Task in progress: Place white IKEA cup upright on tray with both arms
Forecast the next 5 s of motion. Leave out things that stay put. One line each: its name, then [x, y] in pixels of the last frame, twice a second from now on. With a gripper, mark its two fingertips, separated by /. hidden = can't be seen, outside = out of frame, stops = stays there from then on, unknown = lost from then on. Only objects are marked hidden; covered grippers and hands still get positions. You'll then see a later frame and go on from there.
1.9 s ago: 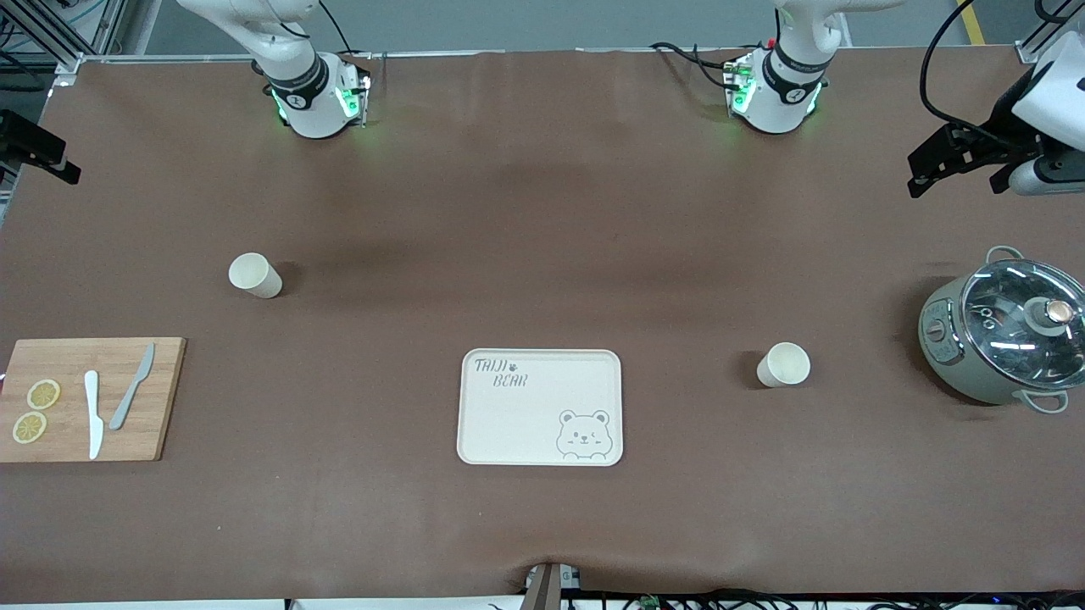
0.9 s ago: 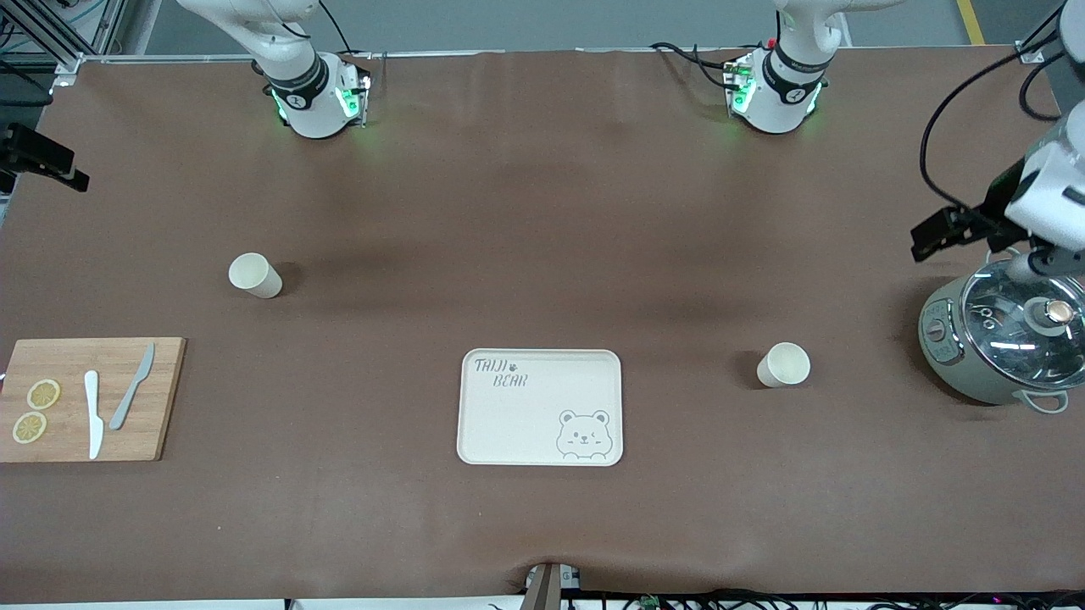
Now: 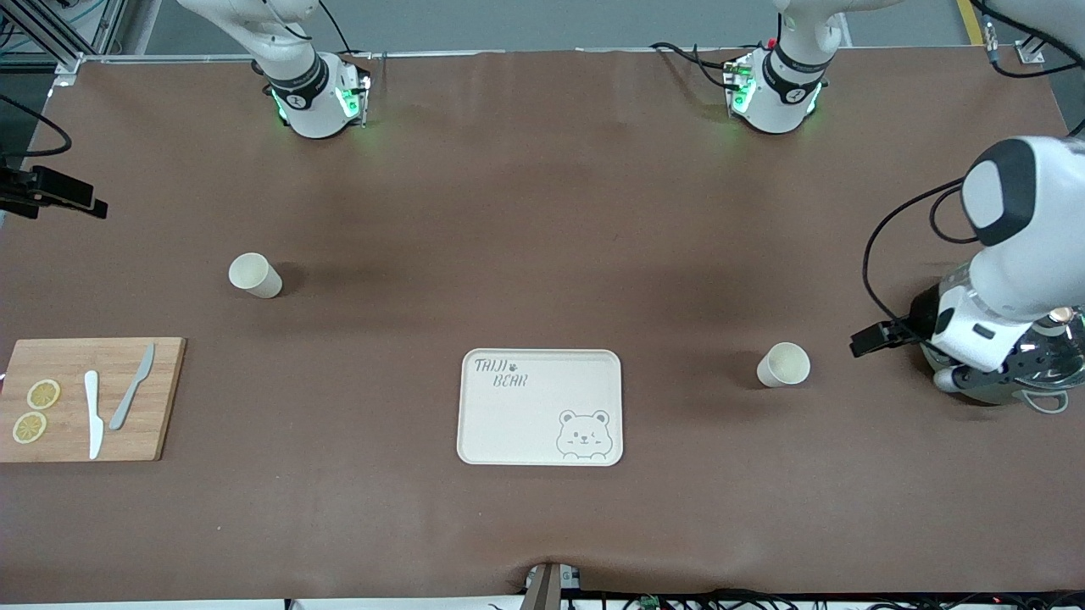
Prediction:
white cup: [783, 364] [783, 364] [783, 364] [783, 364] [780, 363] [761, 374] [713, 376] [648, 371] [624, 374] [612, 379] [600, 385]
robot's left gripper: [855, 352]/[906, 340] [802, 377]/[849, 367] [787, 371]/[830, 361] [788, 362]/[814, 356] [796, 358]/[797, 358] [782, 370]/[783, 370] [731, 370]/[732, 370] [663, 361]/[664, 360] [628, 372]/[629, 372] [614, 371]/[615, 371] [601, 372]/[614, 364]
robot's right gripper: [41, 212]/[105, 212] [55, 221]/[115, 222] [77, 222]/[128, 227] [102, 235]/[150, 241] [116, 252]/[162, 259] [151, 247]/[195, 249] [155, 258]/[199, 259] [170, 262]/[213, 262] [195, 279]/[236, 279] [232, 261]/[252, 261] [252, 260]/[254, 260]

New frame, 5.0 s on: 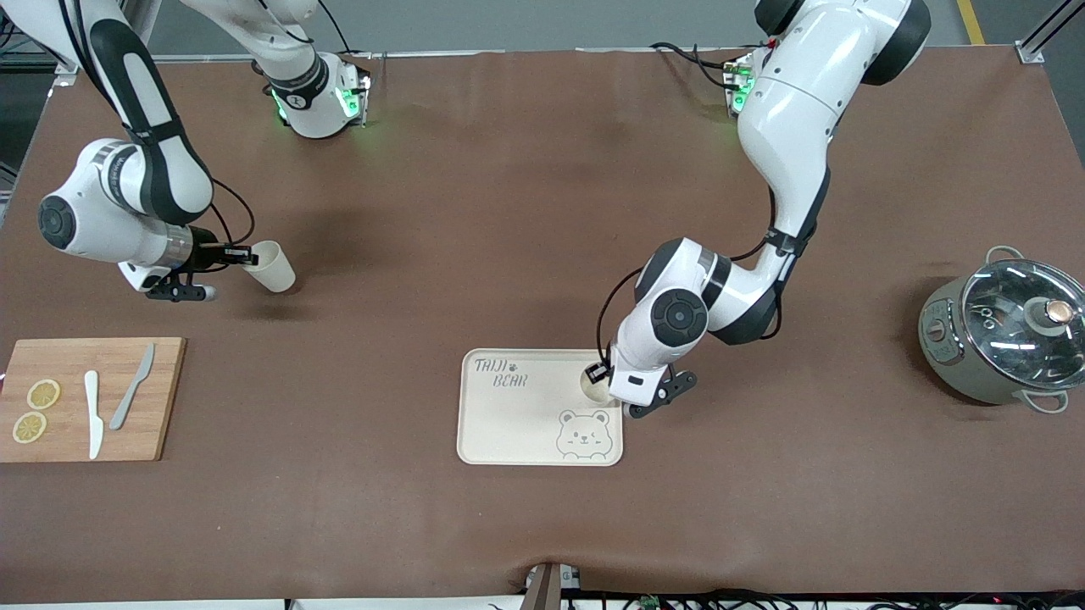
white cup: [270, 266] [260, 267] [305, 285] [397, 327] [440, 351] [490, 363] [487, 378] stops
robot's left gripper: [602, 371]/[614, 365] [609, 402]/[648, 378] [716, 370]/[766, 344] [858, 302]/[920, 284] [989, 239]/[1059, 219] [989, 232]/[1058, 213] [979, 218]/[1049, 199] [973, 223]/[1042, 205] [968, 231]/[1036, 213] stops
robot's right gripper: [253, 259]/[254, 259] [228, 258]/[230, 258] [288, 270]/[290, 271] [389, 309]/[390, 310] [435, 331]/[436, 333] [491, 344]/[492, 346] [486, 363]/[487, 365] [474, 350]/[486, 382] [444, 324]/[467, 366] [385, 341]/[407, 389] [263, 318]/[299, 354]

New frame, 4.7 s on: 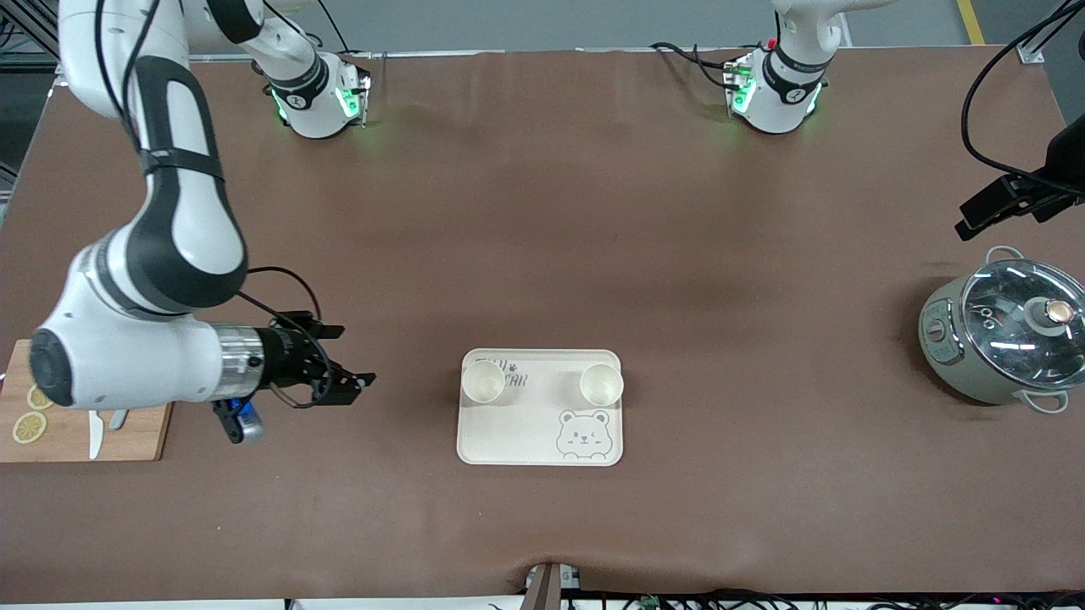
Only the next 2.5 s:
robot's right gripper: [340, 334]/[369, 377] [187, 305]/[232, 330] [50, 252]/[114, 258] [61, 221]/[124, 223] [25, 214]/[95, 216] [19, 213]/[88, 216]

